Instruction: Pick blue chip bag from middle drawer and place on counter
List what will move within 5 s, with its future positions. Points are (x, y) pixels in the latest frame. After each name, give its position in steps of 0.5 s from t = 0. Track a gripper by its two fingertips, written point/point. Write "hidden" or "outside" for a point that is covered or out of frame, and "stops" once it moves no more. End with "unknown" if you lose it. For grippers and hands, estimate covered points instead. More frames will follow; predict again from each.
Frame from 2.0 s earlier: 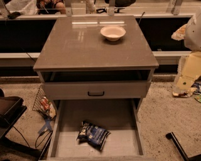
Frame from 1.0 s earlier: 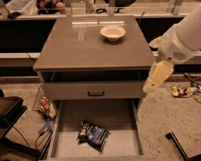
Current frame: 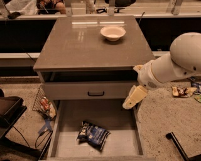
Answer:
blue chip bag: (93, 135) (93, 135) (93, 135) (93, 135) (93, 135) (93, 135) (93, 135) (93, 135) (91, 135) (90, 136) (89, 137)
robot gripper: (125, 107)/(133, 68) (117, 114)/(127, 76) (107, 131)/(117, 94) (99, 144)/(109, 108) (94, 144)/(104, 110) (91, 144)/(101, 111) (89, 145)/(99, 115) (87, 146)/(96, 121) (87, 143)/(94, 126) (87, 142)/(91, 129) (86, 142)/(90, 130)

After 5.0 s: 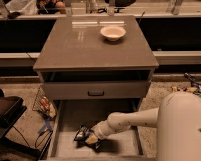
blue chip bag: (89, 137) (88, 131) (89, 119) (88, 107) (88, 99) (88, 91) (88, 84) (88, 62) (85, 47) (81, 39) (79, 36)
robot gripper: (86, 142)/(90, 130) (86, 136)/(90, 124) (87, 123)/(91, 111) (87, 112)/(92, 100) (86, 104)/(92, 91) (86, 96)/(92, 83) (86, 88)/(92, 76) (85, 67)/(92, 55) (82, 51)/(88, 41) (77, 42)/(84, 33) (76, 41)/(82, 31)

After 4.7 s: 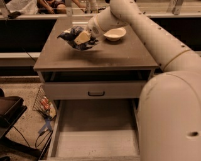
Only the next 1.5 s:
blue chip bag: (78, 38) (79, 36) (79, 39) (79, 43)
robot gripper: (76, 42)/(82, 33) (76, 40)/(82, 30) (76, 40)/(83, 29) (75, 41)/(84, 28)

